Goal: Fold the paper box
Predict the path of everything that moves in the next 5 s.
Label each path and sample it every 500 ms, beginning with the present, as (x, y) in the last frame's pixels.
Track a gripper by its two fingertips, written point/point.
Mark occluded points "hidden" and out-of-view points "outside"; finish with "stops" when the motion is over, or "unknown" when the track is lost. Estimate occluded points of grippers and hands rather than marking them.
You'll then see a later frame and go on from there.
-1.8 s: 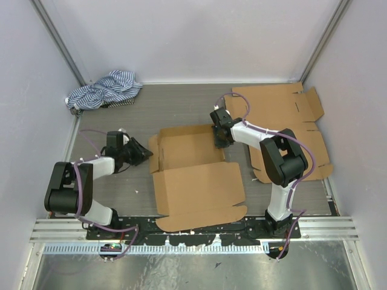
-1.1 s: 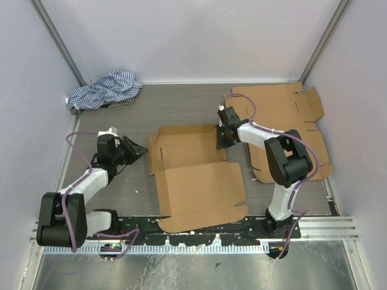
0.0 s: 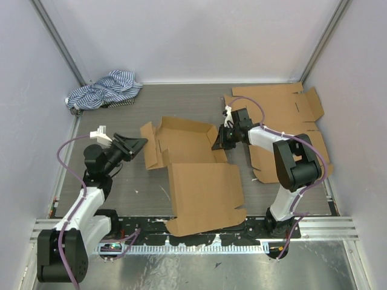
brown cardboard box: (198, 175) (197, 175) (195, 179) (193, 180) (193, 167) (194, 158) stops
robot's left gripper: (145, 142)/(146, 139) (145, 140)/(145, 137) (147, 139)/(147, 136) (146, 145)/(148, 142) (137, 132)/(140, 128) (136, 124)/(138, 120) (134, 125)/(136, 122) (139, 126)/(140, 122) (142, 122)/(141, 119) (142, 123)/(142, 120) (144, 129)/(144, 126)
robot's right gripper: (213, 149)/(213, 149) (211, 149)/(212, 149) (211, 152)/(211, 152) (214, 152)/(214, 152) (215, 143)/(215, 143) (209, 140)/(210, 140) (209, 142)/(210, 142) (207, 141)/(207, 141) (204, 145)/(204, 145) (202, 143)/(203, 144) (203, 140)/(203, 140)

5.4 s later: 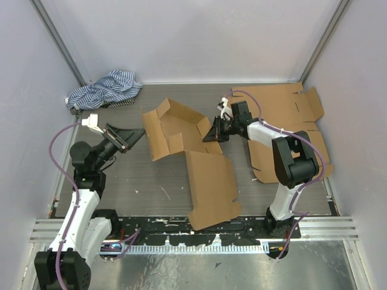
brown cardboard box: (196, 162) (195, 161) (195, 161) (194, 163) (193, 168) (194, 175) (195, 181) (195, 185) (195, 190) stops
robot's left gripper: (144, 132)/(144, 129) (144, 134)/(144, 131) (144, 133)/(144, 130) (144, 127)/(143, 124) (145, 128)/(144, 125) (148, 140)/(150, 137) (149, 148)/(152, 144) (151, 160)/(154, 156) (154, 164)/(157, 160) (153, 163)/(157, 160) (154, 166)/(161, 164)
robot's right gripper: (203, 141)/(204, 141) (206, 139)/(206, 139) (205, 139)/(205, 139) (202, 141)/(202, 141) (202, 140)/(203, 140) (205, 142)/(205, 142) (207, 146)/(207, 145) (212, 153)/(212, 152) stops

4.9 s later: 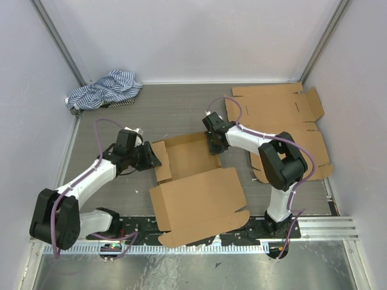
brown cardboard box: (196, 190) (195, 190) (195, 190) (188, 190) (188, 190) (185, 190) (183, 190) (183, 190) (183, 190) (183, 190) (181, 187)
robot's left gripper: (155, 166)/(161, 163) (153, 168)/(161, 166) (155, 172)/(161, 170) (151, 168)/(151, 168) (146, 167)/(153, 167) (143, 163)/(151, 163) (150, 157)/(159, 156) (133, 152)/(143, 151) (123, 165)/(133, 164) stops
robot's right gripper: (214, 154)/(214, 153) (214, 153)/(214, 153) (213, 154)/(214, 154) (211, 155)/(211, 155) (211, 155)/(212, 155) (210, 157)/(216, 157) (210, 152)/(216, 152) (197, 128)/(204, 124) (174, 136)/(179, 130) (171, 139)/(176, 133) (170, 137)/(173, 132)

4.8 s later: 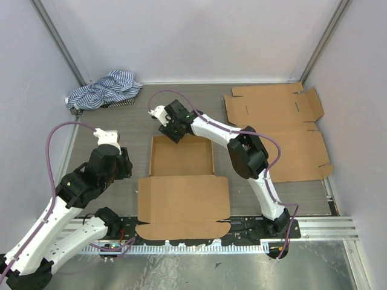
brown cardboard box: (183, 190) (172, 179) (164, 151) (173, 121) (173, 122) (171, 124) (172, 138) (166, 158) stops
robot's left gripper: (121, 164)/(131, 164) (122, 164)/(132, 164) (122, 164)/(131, 164) (121, 164)/(131, 164) (117, 164)/(127, 163) (116, 164)/(127, 163) (116, 164)/(127, 163) (116, 164)/(129, 163) (120, 159)/(134, 153) (121, 157)/(130, 146) (123, 160)/(131, 149)
robot's right gripper: (172, 140)/(176, 133) (172, 135)/(174, 133) (212, 126)/(214, 127) (173, 165)/(181, 163) (204, 114)/(216, 113) (205, 127)/(209, 126) (204, 158)/(206, 157) (202, 165)/(217, 164) (192, 120)/(209, 119) (191, 113)/(205, 113) (188, 123)/(199, 122)

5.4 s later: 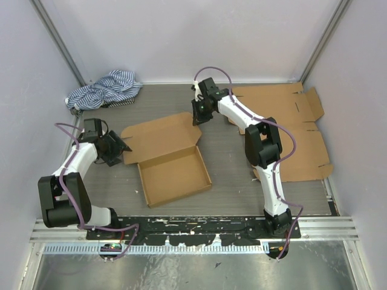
brown cardboard box: (167, 158) (178, 161) (183, 162) (184, 162) (187, 164) (187, 165) (184, 166) (181, 155) (184, 151) (187, 149) (181, 143)
robot's left gripper: (121, 160)/(130, 150) (121, 154)/(130, 144) (134, 152)/(142, 143) (135, 155)/(145, 148) (144, 152)/(148, 149) (149, 138)/(152, 137) (146, 142)/(146, 142) (147, 128)/(147, 128) (150, 126)/(150, 126) (136, 122)/(146, 122) (134, 126)/(145, 127)
robot's right gripper: (194, 124)/(195, 124) (204, 127)/(204, 127) (207, 127)/(207, 127) (208, 127)/(208, 127) (210, 130)/(210, 130) (210, 131)/(210, 131) (209, 136)/(210, 135) (210, 134)/(217, 133) (218, 127)/(218, 127) (221, 120)/(221, 120) (214, 125)/(214, 125)

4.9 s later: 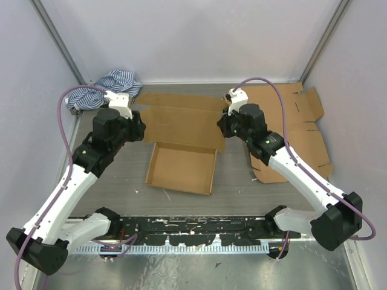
brown cardboard box: (182, 141) (177, 146) (172, 144) (168, 142) (166, 141) (166, 140) (168, 141) (171, 144) (173, 147) (178, 153) (179, 155)
robot's left gripper: (134, 124)/(145, 125) (128, 127)/(139, 128) (121, 126)/(135, 126) (113, 123)/(128, 121) (129, 123)/(129, 123) (130, 120)/(130, 120) (133, 122)/(133, 122) (140, 122)/(140, 122) (140, 128)/(141, 128) (144, 140)/(148, 140) (146, 147)/(150, 146)
robot's right gripper: (218, 123)/(218, 123) (209, 127)/(209, 127) (197, 114)/(198, 114) (195, 115)/(196, 114) (195, 115)/(195, 115) (197, 127)/(201, 125) (200, 122)/(201, 121) (205, 128)/(205, 128) (205, 131)/(205, 131) (208, 138)/(209, 138) (210, 141)/(210, 141)

